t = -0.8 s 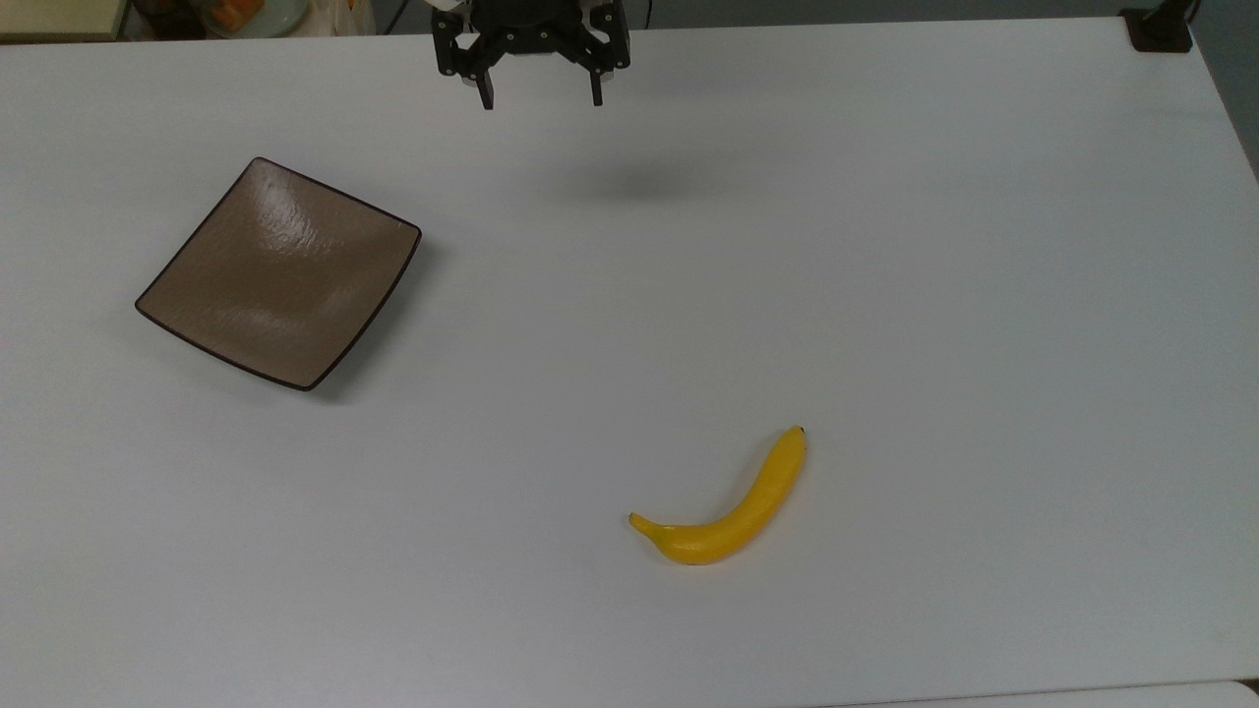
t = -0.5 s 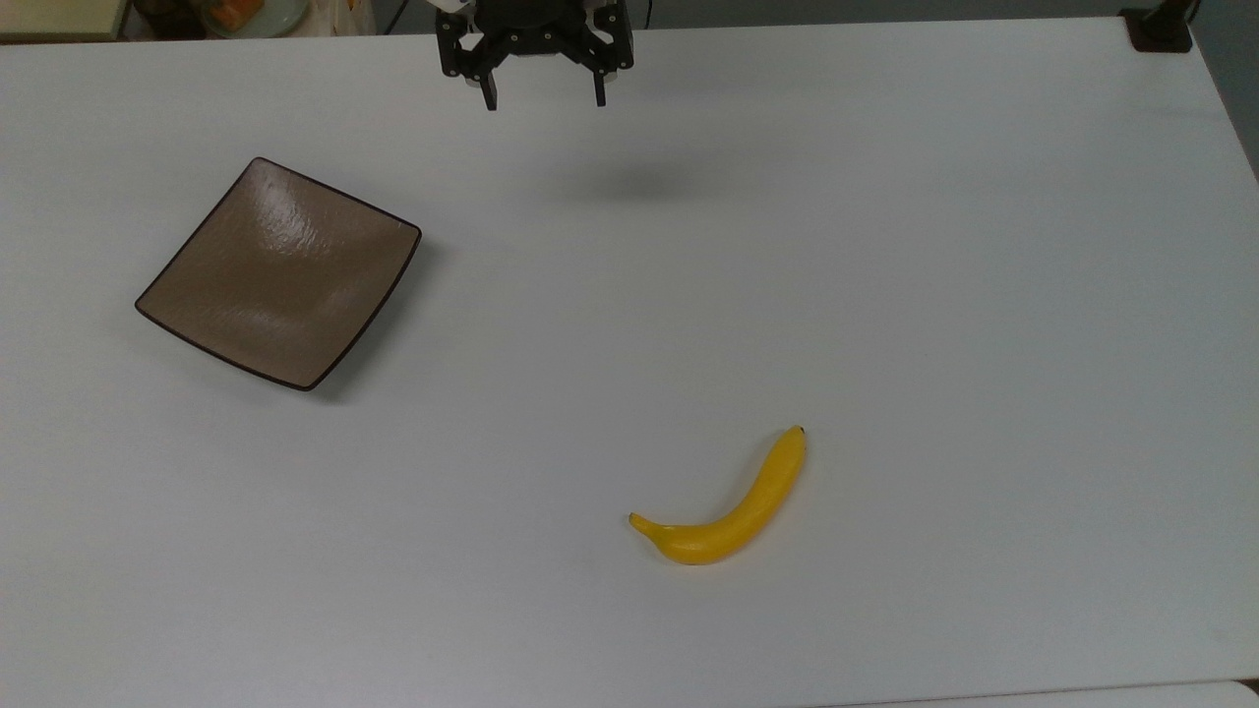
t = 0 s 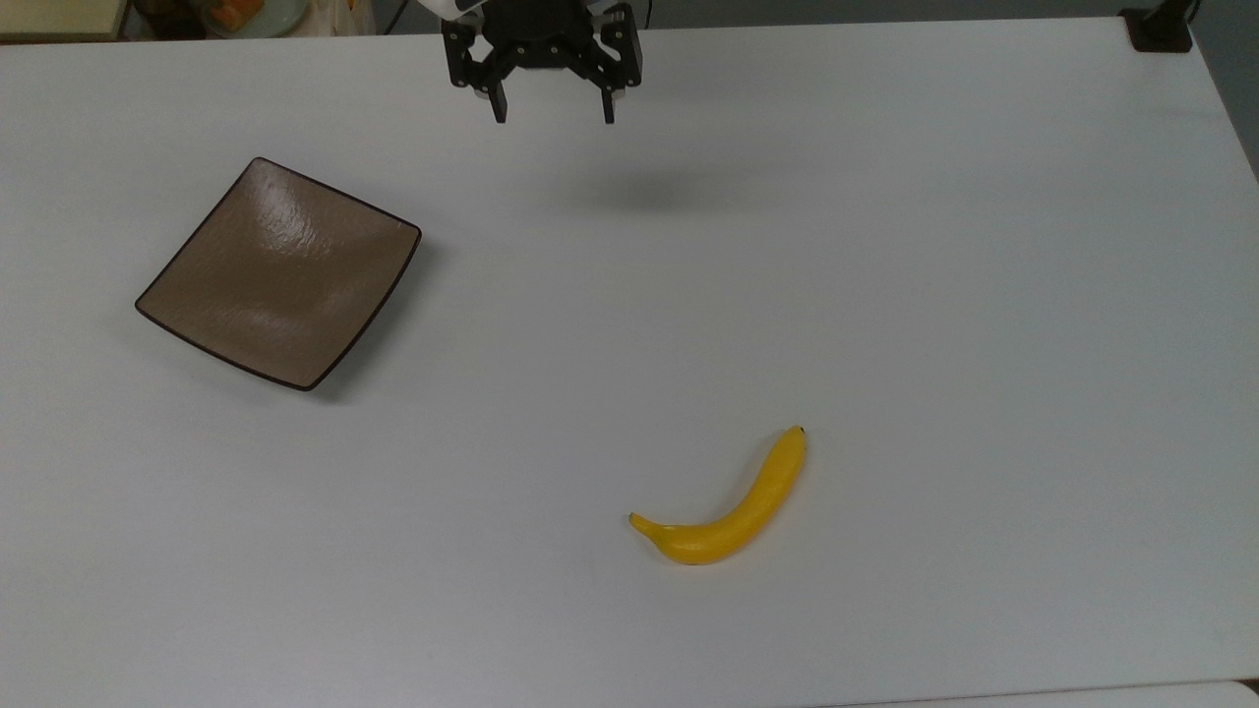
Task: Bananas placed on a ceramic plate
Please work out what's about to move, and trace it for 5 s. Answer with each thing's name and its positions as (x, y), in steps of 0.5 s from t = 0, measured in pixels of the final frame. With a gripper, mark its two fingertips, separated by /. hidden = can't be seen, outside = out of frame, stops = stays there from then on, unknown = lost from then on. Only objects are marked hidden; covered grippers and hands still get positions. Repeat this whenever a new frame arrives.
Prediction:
yellow banana: (734, 517) (734, 517) (734, 517) (734, 517) (728, 519) (698, 501) (628, 420) (504, 340) (374, 306) (309, 286) (301, 277)
gripper: (506, 115)/(605, 115) (632, 243)/(723, 269) (711, 391)/(790, 437) (721, 472)/(791, 519) (727, 507)/(760, 529) (719, 512)/(744, 528) (647, 404)/(675, 417) (512, 305)/(541, 316) (383, 285)/(412, 296) (297, 264)/(326, 276) (255, 238)/(337, 274)

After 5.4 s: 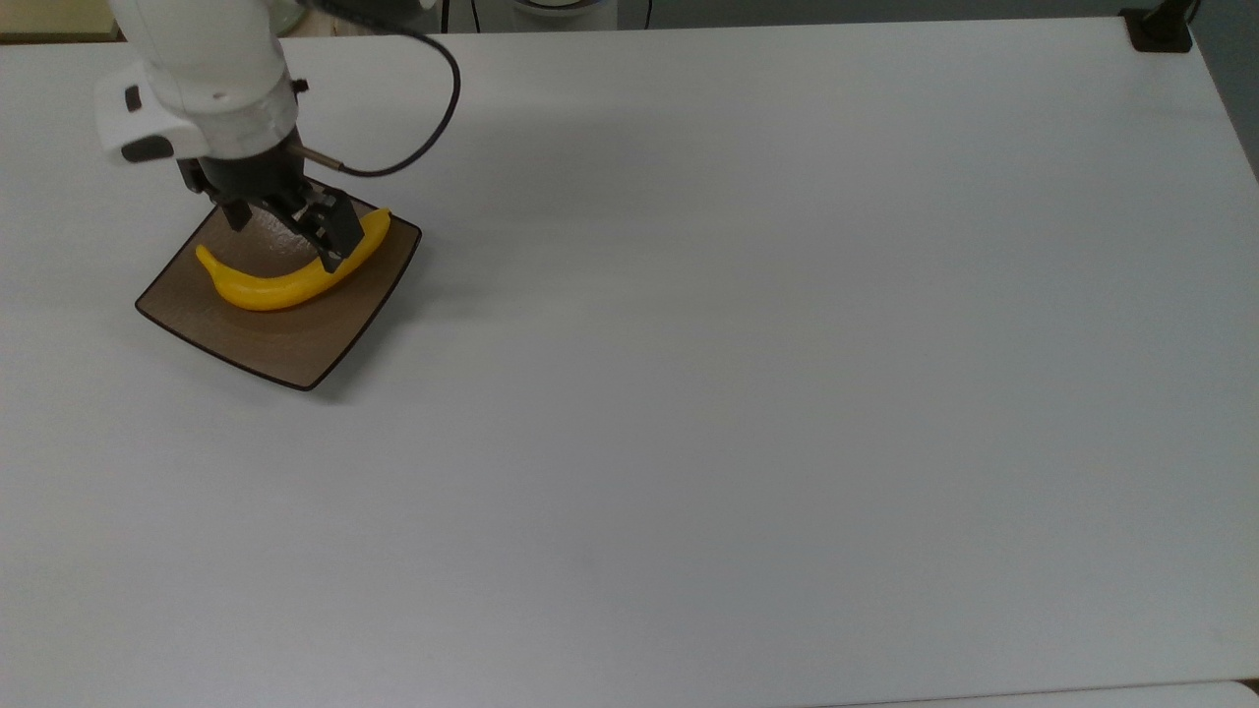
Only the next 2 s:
gripper: (248, 223)/(331, 262) (338, 127)/(436, 155) (442, 81)/(547, 89) (526, 84)/(628, 81) (501, 94)/(605, 94)

